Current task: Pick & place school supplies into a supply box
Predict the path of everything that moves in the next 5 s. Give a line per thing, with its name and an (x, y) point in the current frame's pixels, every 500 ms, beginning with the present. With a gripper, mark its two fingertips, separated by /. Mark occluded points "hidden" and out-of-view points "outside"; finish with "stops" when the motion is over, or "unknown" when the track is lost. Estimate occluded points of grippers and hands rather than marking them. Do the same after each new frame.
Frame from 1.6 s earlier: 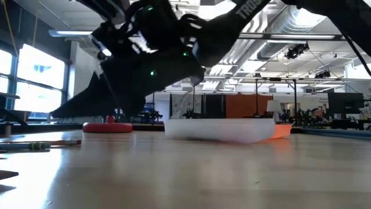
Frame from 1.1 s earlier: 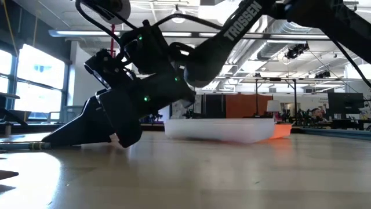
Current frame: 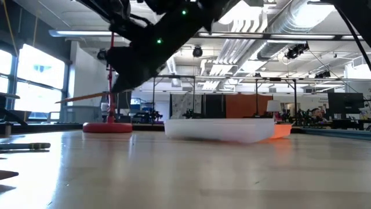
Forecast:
orange pencil: (93, 96) (145, 101) (197, 106) (239, 111) (245, 116) (249, 120) (249, 120) (249, 120) (249, 120) (247, 120) (240, 120)
robot's left gripper: (111, 20)/(115, 18) (111, 20)/(115, 18) (112, 20)/(116, 17) (115, 18)/(120, 14) (116, 17)/(121, 13) (115, 18)/(118, 14) (115, 18)/(119, 14) (118, 16)/(122, 12) stops
robot's right gripper: (115, 94)/(115, 93) (179, 105)/(180, 105) (237, 74)/(237, 74) (258, 104)/(258, 103) (253, 112)/(254, 107) (258, 91)/(257, 85) (277, 84)/(278, 84) (273, 112)/(274, 111) (277, 116)/(277, 113) (276, 118)/(276, 116) (269, 115)/(269, 115)

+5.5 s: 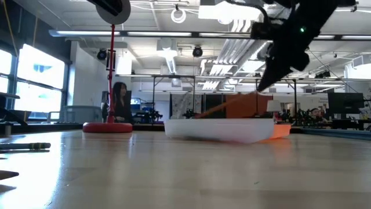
orange pencil: (224, 105) (218, 110) (206, 111) (205, 122) (205, 122) (205, 122) (205, 122) hidden hidden hidden hidden
robot's left gripper: (118, 16)/(122, 12) (118, 16)/(122, 12) (118, 16)/(122, 12) (118, 16)/(122, 12) (118, 16)/(122, 12) (119, 15)/(123, 12) (119, 15)/(122, 12) (119, 15)/(123, 12) (119, 14)/(123, 12) (118, 17)/(120, 13) (101, 41)/(102, 34)
robot's right gripper: (258, 91)/(258, 91) (251, 101)/(251, 101) (243, 101)/(243, 101) (240, 103)/(241, 102) (216, 90)/(216, 90) (193, 121)/(194, 119) (191, 121)/(191, 121) (191, 123)/(191, 123) (195, 127)/(195, 127) (196, 127)/(196, 125) (199, 101)/(199, 101)

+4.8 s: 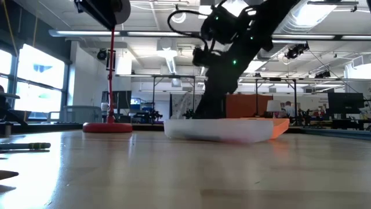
blue pencil: (24, 146) (24, 146) (24, 146) (24, 146) (24, 146) (24, 146) (24, 146) (36, 145) (88, 147) (166, 147) (216, 147)
robot's left gripper: (113, 30)/(116, 24) (74, 45)/(71, 38) (7, 55)/outside outside (30, 111)/(25, 110) outside outside outside (87, 154)/(86, 154) (223, 147)/(224, 146) (211, 166)/(212, 166)
robot's right gripper: (196, 113)/(197, 112) (205, 93)/(205, 93) (203, 91)/(204, 91) (201, 88)/(201, 89) (202, 90)/(202, 90) (204, 91)/(204, 92) (204, 91)/(204, 92) (207, 93)/(206, 93) (232, 47)/(230, 50) outside (266, 0)/(261, 6)

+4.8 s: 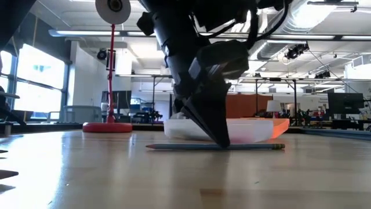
blue pencil: (216, 147) (217, 147) (218, 147) (219, 147) (220, 147) (220, 147) (219, 147) (219, 147) (211, 126) (199, 100) hidden
robot's left gripper: (218, 157)/(219, 157) (211, 172)/(213, 173) (219, 170)/(225, 175) (219, 177)/(229, 183) (213, 188)/(223, 194) (230, 184)/(238, 189) (235, 185)/(243, 192) (241, 193)/(246, 196) (259, 149)/(262, 149) (238, 107)/(239, 107) (227, 115)/(228, 115)
robot's right gripper: outside/(260, 5) (265, 1)/(260, 7) (265, 1)/(260, 7) (265, 2)/(261, 7) (266, 2)/(261, 8) (266, 2)/(261, 7) (266, 3)/(261, 8) (269, 7)/(263, 11) (274, 14)/(268, 18) stops

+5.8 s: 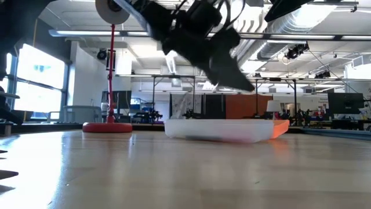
robot's left gripper: (252, 91)/(254, 89) (207, 21)/(205, 11) outside (62, 3)/outside (41, 73)/(38, 70) outside (5, 123)/outside (4, 152)/outside (2, 164)/outside (10, 153)/outside (15, 154)/outside
robot's right gripper: (274, 15)/(268, 19) (274, 15)/(268, 19) (274, 15)/(268, 19) (274, 15)/(268, 19) (251, 13)/(246, 17) (243, 33)/(237, 36) stops

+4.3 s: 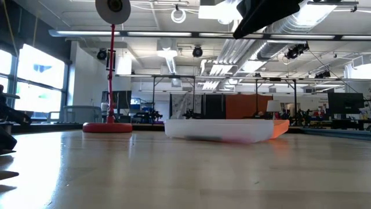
green pencil: (6, 152) (6, 152) (6, 152) (8, 151) (13, 150) (17, 149) (28, 149) (32, 149) (32, 149) stops
robot's left gripper: (7, 157)/outside (8, 162)/outside (12, 158)/outside (26, 161)/(15, 167) (31, 154)/(22, 159) (34, 156)/(26, 160) (47, 162)/(44, 163) (54, 161)/(52, 163) (62, 151)/(57, 153) (39, 141)/(33, 140) (45, 146)/(40, 144)

